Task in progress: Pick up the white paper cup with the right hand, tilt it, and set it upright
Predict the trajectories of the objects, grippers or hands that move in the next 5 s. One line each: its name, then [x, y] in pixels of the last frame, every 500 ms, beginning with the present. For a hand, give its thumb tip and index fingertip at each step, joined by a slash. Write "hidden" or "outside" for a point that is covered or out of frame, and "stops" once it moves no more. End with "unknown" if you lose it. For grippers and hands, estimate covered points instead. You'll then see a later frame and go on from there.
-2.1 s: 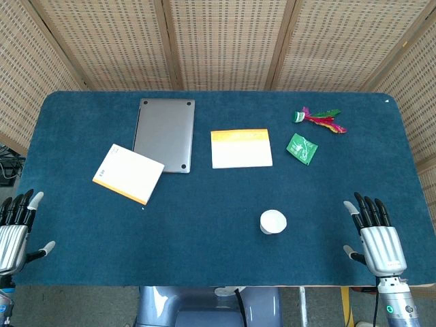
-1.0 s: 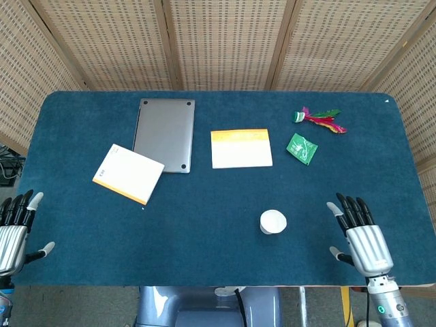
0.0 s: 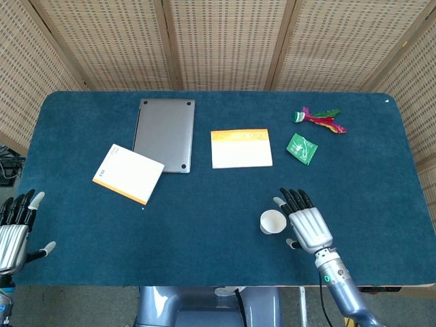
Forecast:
white paper cup: [273, 222] [273, 223] [272, 224] [268, 220] [270, 208] [280, 201] [285, 195] [284, 194] [284, 196] [284, 199] [278, 200]
right robot hand: [287, 240]/[275, 198] [282, 237]/[270, 204] [278, 237]/[268, 210] [274, 231]/[266, 208] [273, 218]/[269, 196] [283, 213]/[280, 188] [294, 211]/[289, 179] [292, 210]/[286, 178] [287, 209]/[280, 183] [284, 210]/[280, 188] [278, 210]/[276, 189]

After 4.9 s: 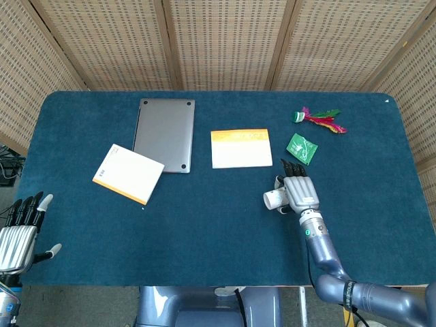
white paper cup: [279, 198] [277, 206] [279, 204] [279, 206] [276, 203] [280, 201] [282, 199] [282, 198] [286, 200] [291, 202] [294, 202]
right robot hand: [279, 208]/[276, 187] [276, 217]/[275, 196] [278, 215]/[277, 195] [277, 217]/[277, 196] [272, 214]/[274, 194] [276, 211]/[279, 192] [277, 209]/[282, 190] [275, 208]/[281, 189] [281, 209]/[286, 189] [293, 212]/[295, 189] [304, 213]/[309, 182]

